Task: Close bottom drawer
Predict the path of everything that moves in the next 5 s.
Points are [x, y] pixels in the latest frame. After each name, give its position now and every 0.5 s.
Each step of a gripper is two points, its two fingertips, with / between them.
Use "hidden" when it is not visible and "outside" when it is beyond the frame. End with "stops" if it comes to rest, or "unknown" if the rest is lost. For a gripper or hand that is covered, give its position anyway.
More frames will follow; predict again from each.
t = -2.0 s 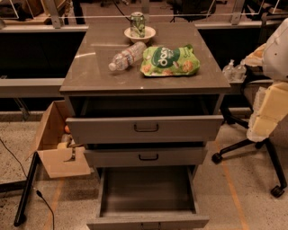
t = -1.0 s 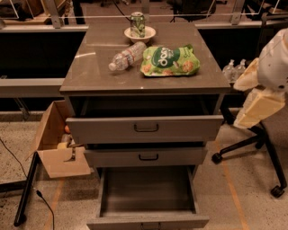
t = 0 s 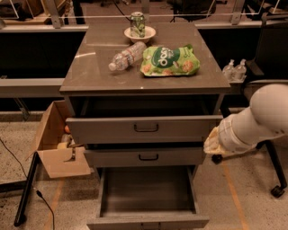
robot gripper with yellow fingers: [206, 145]/[205, 150] [204, 142]/[203, 148] [199, 155]/[199, 160] [192, 173]/[192, 177] [186, 186]/[186, 190] [188, 195]/[188, 200] [188, 198]/[188, 203] [189, 202]/[189, 207] [190, 206]/[190, 211] [189, 213]/[190, 217] [189, 220]/[189, 224]

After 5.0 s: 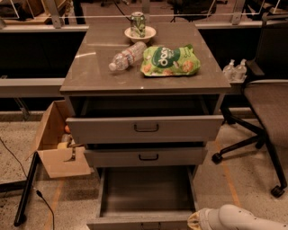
gray drawer with black handle: [148, 198] [148, 198] [148, 198] [148, 197] [147, 193] [147, 187] [147, 181] [147, 176] [146, 172] [146, 169] [146, 166]
robot gripper with yellow fingers: [189, 220]/[189, 224] [187, 222]/[188, 227] [186, 224]/[187, 228] [187, 223]/[187, 227] [186, 218]/[186, 222] [181, 209]/[181, 213] [179, 201]/[179, 205] [177, 194]/[177, 197] [176, 187]/[176, 190] [173, 183]/[174, 186] [171, 178]/[171, 182]

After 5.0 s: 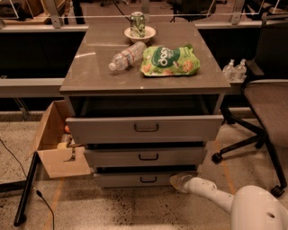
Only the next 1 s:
robot gripper with yellow fingers: [171, 178]/[171, 182] [172, 179]/[172, 183] [175, 183]/[175, 187]

